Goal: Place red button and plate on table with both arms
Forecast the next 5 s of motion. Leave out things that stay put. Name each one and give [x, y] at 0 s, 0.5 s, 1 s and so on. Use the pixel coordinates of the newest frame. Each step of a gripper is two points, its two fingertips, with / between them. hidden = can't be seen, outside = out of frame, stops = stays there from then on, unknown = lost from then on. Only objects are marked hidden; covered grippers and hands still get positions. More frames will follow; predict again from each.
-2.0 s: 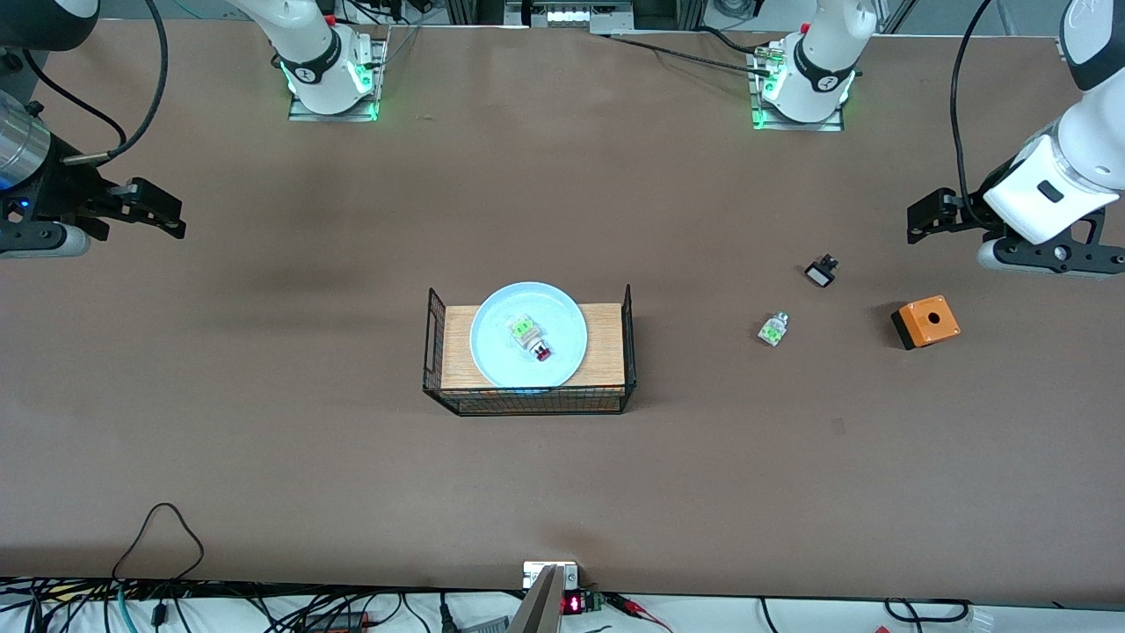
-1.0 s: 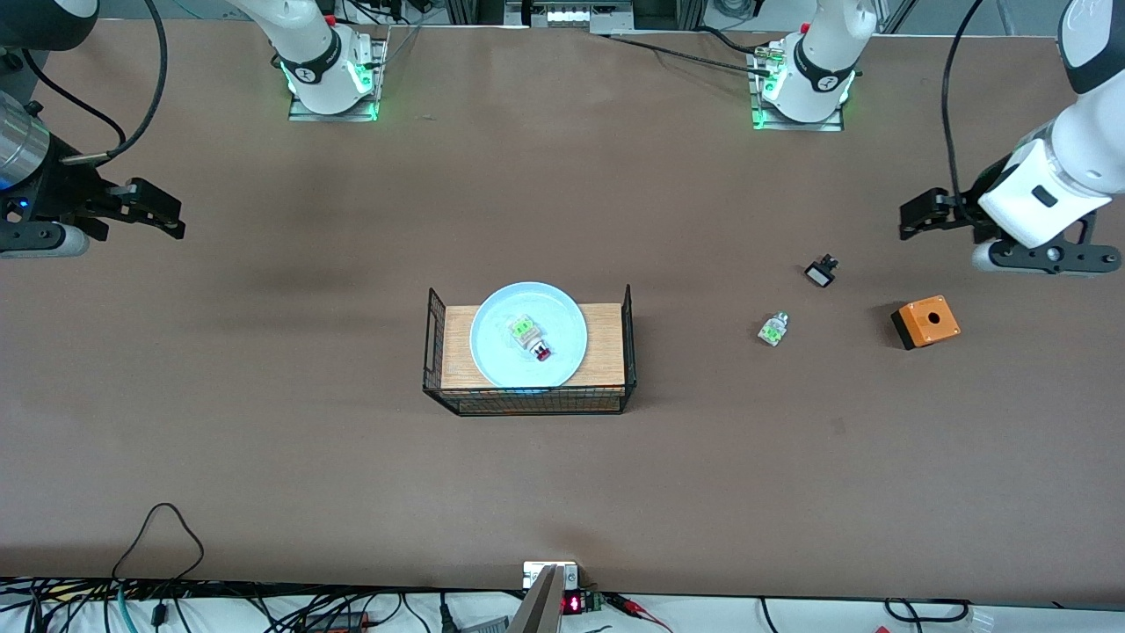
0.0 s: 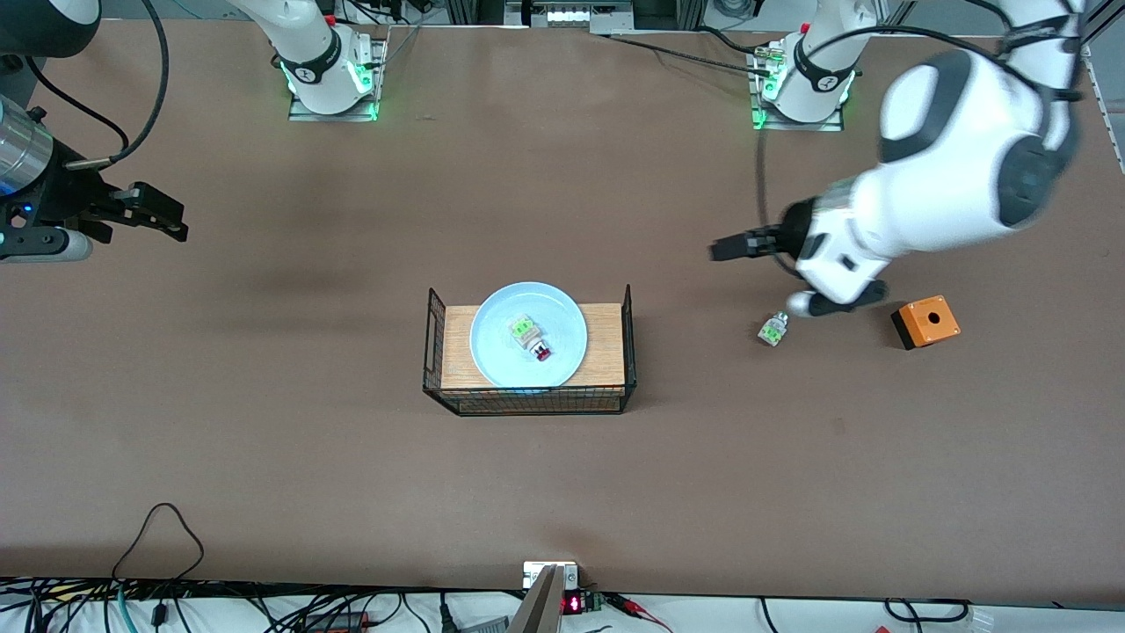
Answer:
red button with green-white body: [529, 338] [529, 338] [529, 338] [529, 338] [529, 338] [529, 338] [529, 338] [532, 336] [543, 295] hidden hidden
robot's left gripper: [714, 254]/[763, 245] [621, 284]/[662, 269] [548, 294]/[590, 282] [520, 300]/[560, 279] [506, 315]/[551, 294] [508, 338]/[551, 313] [506, 347]/[543, 323] [520, 341]/[540, 329] [530, 301]/[552, 289] [607, 260]/[634, 254] [718, 291]/[746, 295]
robot's right gripper: [112, 237]/[182, 235] [114, 235]/[183, 234] [122, 238]/[189, 239] [121, 238]/[188, 239] [120, 238]/[187, 239] [120, 238]/[187, 240] [116, 239]/[184, 241] [110, 241]/[176, 243] [113, 241]/[173, 245] [146, 226]/[203, 236] [286, 187]/[342, 208]

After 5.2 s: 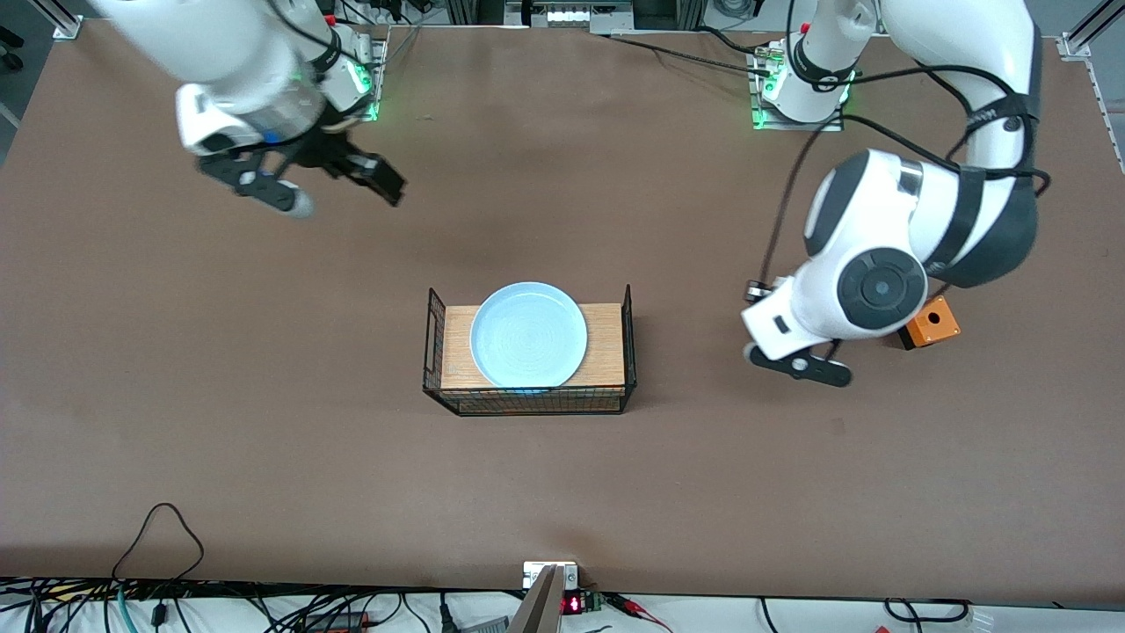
robot's left gripper: [769, 302]/[796, 309] [827, 322]/[852, 330] [831, 350]/[853, 357] [827, 357]/[852, 364] [820, 353]/[869, 367] [831, 312]/[888, 323] [875, 257]/[945, 263] [938, 216]/[1012, 220] [934, 215]/[1007, 219] [940, 212]/[1014, 218] [938, 228]/[1010, 235]
robot's right gripper: [340, 175]/[394, 200] [436, 200]/[482, 233] [456, 232]/[497, 266] [471, 270]/[504, 307] [477, 290]/[509, 326] [480, 289]/[511, 326] [485, 294]/[509, 322] [489, 295]/[506, 315] [491, 293]/[503, 306] [495, 295]/[499, 299] [497, 283]/[498, 284]

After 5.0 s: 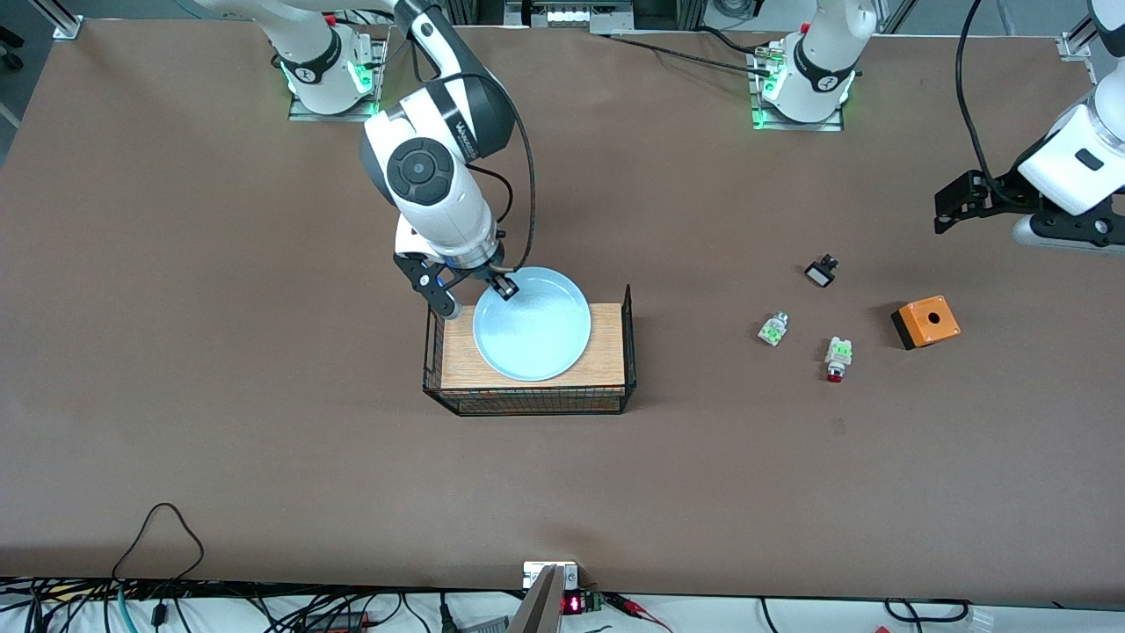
light blue plate: [531, 324] [528, 297] [515, 253] [358, 268] [317, 283] [288, 296] [292, 289] stops
robot's left gripper: [939, 228]/[1012, 234] [934, 226]/[1006, 233] [916, 222]/[987, 232] [937, 221]/[1008, 228] [940, 218]/[1012, 226] stops
robot's right gripper: [497, 284]/[498, 284] [489, 255]/[490, 256] [467, 211]/[468, 212] [295, 240]/[296, 240] [226, 269]/[228, 269] [232, 297]/[233, 297] [244, 293]/[245, 292] [231, 283]/[242, 282] [230, 289]/[273, 289] [176, 274]/[233, 275] [108, 241]/[175, 244]

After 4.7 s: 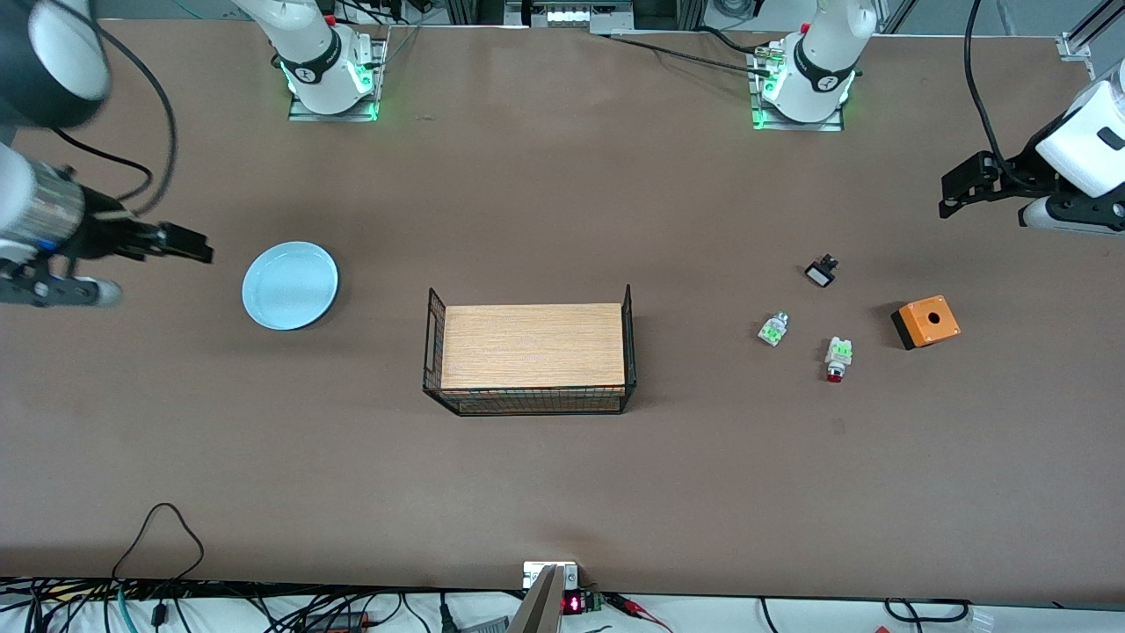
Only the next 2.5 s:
robot's right gripper: [148, 255]/[209, 258] [96, 240]/[165, 244] [106, 239]/[172, 242] [90, 212]/[158, 215] [98, 213]/[167, 215] [102, 213]/[171, 215]

